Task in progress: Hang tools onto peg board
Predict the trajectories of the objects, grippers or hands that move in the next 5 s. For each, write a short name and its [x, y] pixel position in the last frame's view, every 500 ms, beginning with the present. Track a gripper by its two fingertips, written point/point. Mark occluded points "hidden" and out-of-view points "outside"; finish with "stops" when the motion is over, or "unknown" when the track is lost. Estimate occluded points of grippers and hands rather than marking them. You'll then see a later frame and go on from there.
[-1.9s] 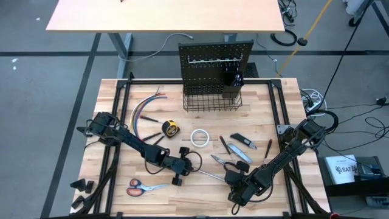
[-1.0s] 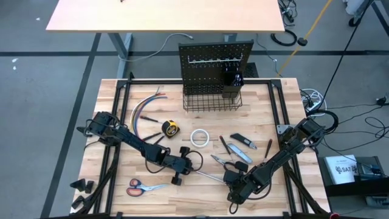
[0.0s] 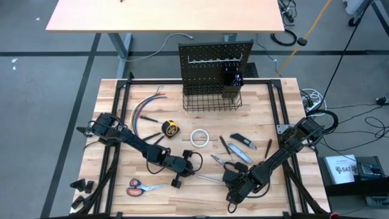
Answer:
slim silver metal tool: [208, 179] [209, 178] [210, 177] [211, 177] [211, 177] [211, 178] [211, 178] [209, 173] [207, 165] [204, 158] [207, 163]
robot's left gripper: [195, 175]/[195, 175] [203, 177]/[203, 177] [208, 177]/[208, 177] [204, 170]/[203, 173] [212, 176]/[210, 181] [211, 174]/[210, 179] [208, 178]/[207, 179] [210, 176]/[210, 177] [213, 176]/[213, 177] [201, 159]/[201, 160] [202, 164]/[202, 165]
robot's right gripper: [227, 182]/[227, 182] [225, 180]/[225, 180] [224, 179]/[224, 179] [223, 178]/[223, 177] [222, 179]/[222, 178] [222, 179]/[222, 178] [218, 180]/[218, 179] [218, 181]/[219, 177] [232, 178]/[234, 173] [226, 179]/[226, 173] [208, 174]/[209, 161]

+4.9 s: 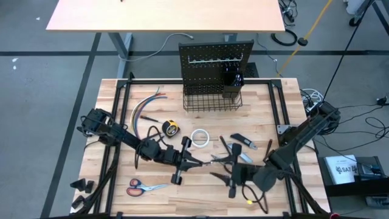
slim silver metal tool: [207, 163] [207, 163] [213, 152] [233, 104] [236, 85] hidden hidden hidden [233, 81] stops
robot's left gripper: [202, 164]/[202, 165] [202, 164]/[202, 165] [205, 154]/[205, 160] [185, 135]/[186, 141] [185, 136]/[187, 143] [185, 136]/[187, 143] [185, 136]/[187, 143] [185, 136]/[187, 143] [186, 136]/[187, 143] [187, 138]/[189, 144] [191, 146]/[191, 152]
robot's right gripper: [210, 172]/[211, 161] [203, 166]/[204, 156] [206, 156]/[206, 154] [234, 100]/[235, 99] [239, 75]/[240, 74] [234, 78]/[235, 77] [234, 79]/[236, 78] [228, 80]/[240, 72] [228, 97]/[238, 87] [241, 141]/[251, 131] [236, 163]/[242, 153]

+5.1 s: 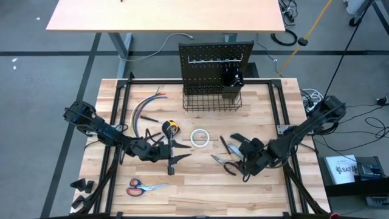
black-handled pliers: [226, 164] [226, 164] [226, 164] [225, 165] [223, 167] [220, 170] [218, 172] [215, 172] [215, 172] [215, 170] [216, 166]
robot's left gripper: [191, 148]/[192, 155] [197, 164]/[197, 170] [203, 168]/[202, 175] [203, 167]/[203, 173] [203, 168]/[203, 174] [205, 171]/[204, 177] [206, 168]/[206, 174] [206, 167]/[206, 173] [206, 167]/[206, 173] [206, 171]/[206, 173] [206, 168]/[206, 168]
robot's right gripper: [236, 162]/[242, 152] [232, 170]/[235, 159] [225, 180]/[227, 168] [219, 169]/[223, 156] [220, 168]/[223, 159] [218, 168]/[218, 166] [211, 171]/[211, 169] [210, 171]/[210, 169] [209, 172]/[209, 169] [209, 172]/[209, 170] [216, 171]/[217, 162]

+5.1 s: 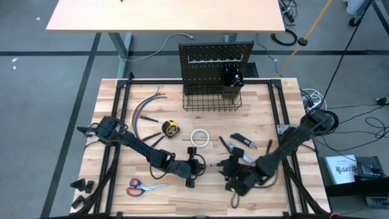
black-handled pliers: [216, 165] [215, 161] [207, 153] [206, 151] [206, 149] [208, 146] [214, 137] [239, 103] [237, 92] [234, 82] [233, 79]
robot's left gripper: [206, 167]/[206, 168] [205, 164]/[205, 165] [197, 160]/[197, 160] [192, 160]/[192, 160] [195, 156]/[195, 156] [197, 155]/[197, 155] [198, 142]/[200, 149] [192, 137]/[195, 145] stops
robot's right gripper: [219, 170]/[221, 162] [236, 172]/[239, 163] [232, 167]/[235, 159] [214, 158]/[213, 147] [210, 158]/[209, 146] [210, 149]/[210, 139] [214, 137]/[215, 135] [234, 97]/[235, 96] [240, 76]/[241, 75] [236, 77]/[237, 76] [234, 78]/[238, 75]

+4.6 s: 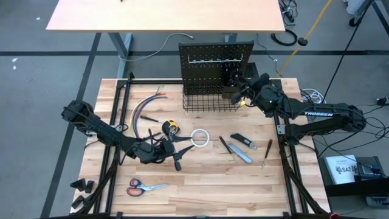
red and blue scissors: [145, 187] [145, 187] [145, 187] [145, 187] [145, 187] [145, 187] [145, 187] [145, 188] [150, 187] [167, 183] [189, 182]
robot's left gripper: [192, 138]/[195, 145] [192, 138]/[195, 145] [191, 139]/[194, 147] [177, 157]/[178, 165] [154, 185]/[153, 192] [153, 188]/[152, 195] [152, 184]/[151, 191] [151, 185]/[150, 192] [152, 187]/[152, 189] [171, 178]/[171, 180] [195, 185]/[194, 188]
robot's right gripper: [235, 77]/[237, 76] [233, 78]/[239, 74] [231, 86]/[239, 79] [216, 141]/[215, 130] [206, 170]/[204, 159] [206, 174]/[204, 162] [206, 174]/[203, 162] [206, 174]/[204, 162] [206, 174]/[204, 162] [210, 181]/[206, 169] [212, 188]/[207, 175]

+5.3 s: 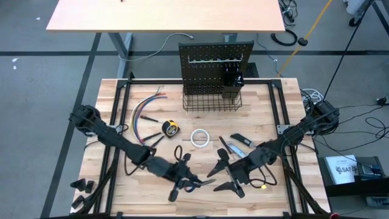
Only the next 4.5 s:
red and blue scissors: [198, 184] [204, 182] [209, 180] [213, 176] [213, 170] [213, 164] [212, 164] [211, 163] [204, 159] [197, 155]
robot's left gripper: [201, 184]/[201, 186] [206, 178]/[205, 181] [207, 174]/[207, 177] [198, 159]/[197, 167] [198, 161]/[198, 169] [205, 162]/[205, 170] [210, 160]/[210, 168] [211, 163]/[211, 165] [209, 165]/[209, 167] [197, 156]/[197, 158]
robot's right gripper: [213, 190]/[207, 177] [211, 185]/[206, 174] [211, 183]/[211, 183] [208, 173]/[208, 173] [206, 157]/[206, 157] [206, 160]/[206, 160] [206, 158]/[206, 158] [206, 158]/[206, 158] [207, 163]/[207, 153] [214, 159]/[214, 142]

